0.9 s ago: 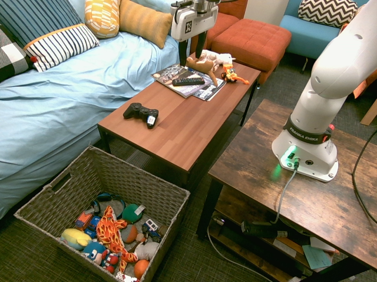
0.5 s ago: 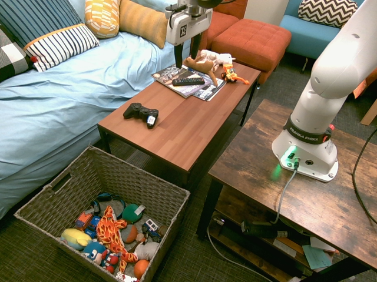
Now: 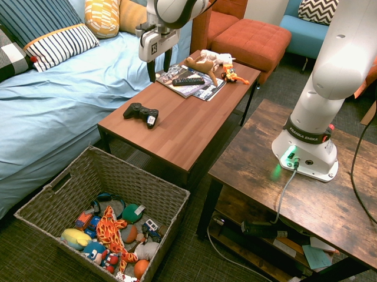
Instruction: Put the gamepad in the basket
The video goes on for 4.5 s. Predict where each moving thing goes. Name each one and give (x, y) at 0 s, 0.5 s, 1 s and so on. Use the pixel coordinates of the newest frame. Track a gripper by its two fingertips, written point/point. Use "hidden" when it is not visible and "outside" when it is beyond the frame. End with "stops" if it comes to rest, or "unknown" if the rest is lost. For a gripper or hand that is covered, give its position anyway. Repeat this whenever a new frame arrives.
black gamepad: (141, 115) (141, 115) (141, 115) (141, 115) (141, 115) (140, 112) (137, 105) (113, 120) (105, 162) (106, 184)
robot gripper: (153, 82)/(166, 72) (145, 105)/(158, 93) (141, 114)/(154, 102) (138, 121)/(152, 109) (139, 121)/(151, 111) (139, 119)/(148, 109) (134, 111)/(144, 102) (112, 128)/(121, 117) (103, 171)/(113, 159) (101, 192)/(114, 179)

